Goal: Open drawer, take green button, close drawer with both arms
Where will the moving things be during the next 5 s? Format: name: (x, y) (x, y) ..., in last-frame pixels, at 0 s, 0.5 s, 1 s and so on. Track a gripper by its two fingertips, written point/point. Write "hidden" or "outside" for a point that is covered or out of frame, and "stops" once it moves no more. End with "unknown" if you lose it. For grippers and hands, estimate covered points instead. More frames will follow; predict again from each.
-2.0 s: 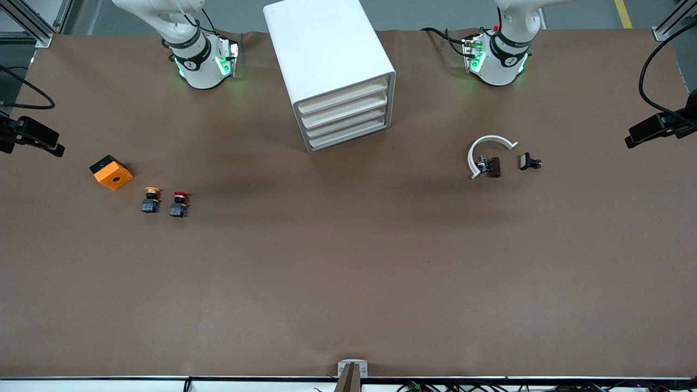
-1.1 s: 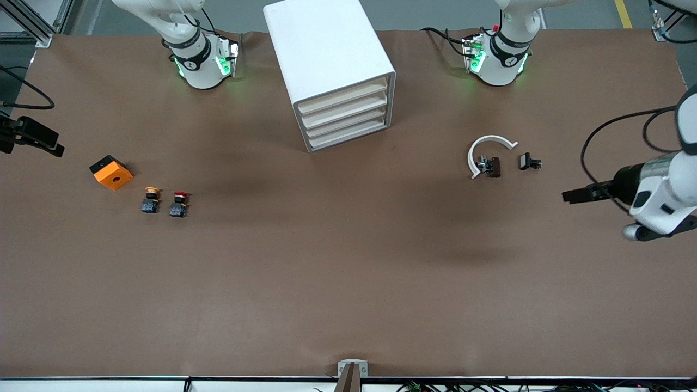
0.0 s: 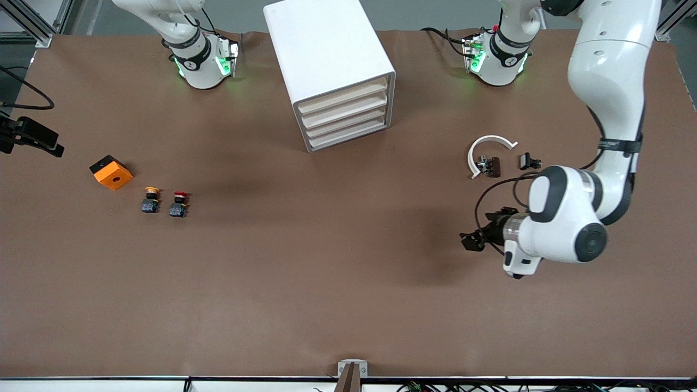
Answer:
robot's left gripper: (463, 236)/(486, 217) (433, 230)/(449, 203) (402, 219)/(410, 189) (388, 215)/(388, 185) (376, 184)/(378, 158) (362, 166)/(364, 144) (354, 150)/(355, 131) (348, 133)/(348, 122) (344, 127)/(344, 117) (343, 122)/(343, 117) (348, 130)/(348, 127)
robot's right gripper: (13, 150)/(60, 153) (14, 150)/(61, 154) (14, 150)/(61, 154) (15, 151)/(62, 154) (17, 152)/(64, 156) (23, 157)/(69, 160) (34, 161)/(80, 163) (68, 165)/(113, 167) (150, 143)/(191, 153) (226, 127)/(261, 145) (270, 129)/(300, 150)

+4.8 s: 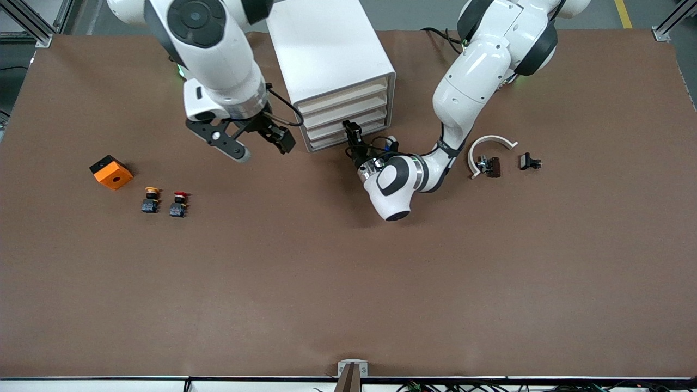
white drawer: (333, 94) (341, 109) (347, 123) (350, 128) stops
green button: hidden hidden (353, 135) (353, 142) (351, 144) (351, 144) (351, 144) (350, 143) (341, 143) (284, 148) (228, 165)
robot's left gripper: (344, 123)/(344, 120) (353, 140)/(353, 137) (360, 156)/(360, 153) (368, 178)/(368, 163) (415, 224)/(416, 197) (482, 243)/(485, 209) (514, 239)/(530, 208) (513, 252)/(541, 232) (481, 252)/(512, 239) (438, 242)/(466, 229) (402, 222)/(429, 210)
robot's right gripper: (251, 129)/(283, 149) (287, 131)/(315, 154) (311, 140)/(334, 164) (326, 135)/(350, 155) (335, 131)/(358, 149) (336, 134)/(358, 152) (339, 140)/(359, 155) (345, 146)/(355, 153) (330, 146)/(340, 155) (276, 154)/(289, 162) (198, 177)/(214, 179)

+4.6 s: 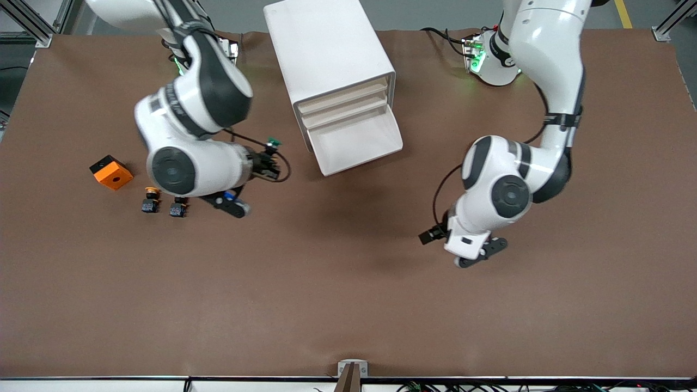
white drawer: (350, 128) (350, 128) (350, 128) (344, 117) (336, 99) (333, 93) stops
green button: (270, 149) (216, 170) (196, 182) (201, 193) (202, 204) (202, 209) stops
robot's left gripper: (426, 238)/(454, 225) (395, 215)/(422, 203) (369, 183)/(395, 173) (350, 161)/(376, 153) (335, 138)/(361, 131) (335, 137)/(361, 129) (358, 174)/(384, 164) (418, 217)/(446, 205) (520, 220)/(552, 207) (601, 194)/(640, 180) (635, 166)/(674, 149)
robot's right gripper: (260, 157)/(274, 164) (192, 182)/(208, 183) (188, 194)/(203, 194) (195, 203)/(209, 203) (191, 216)/(204, 216) (193, 217)/(205, 218) (190, 218)/(206, 219) (177, 210)/(206, 212) (152, 201)/(184, 203) (100, 169)/(140, 173) (40, 155)/(86, 155)

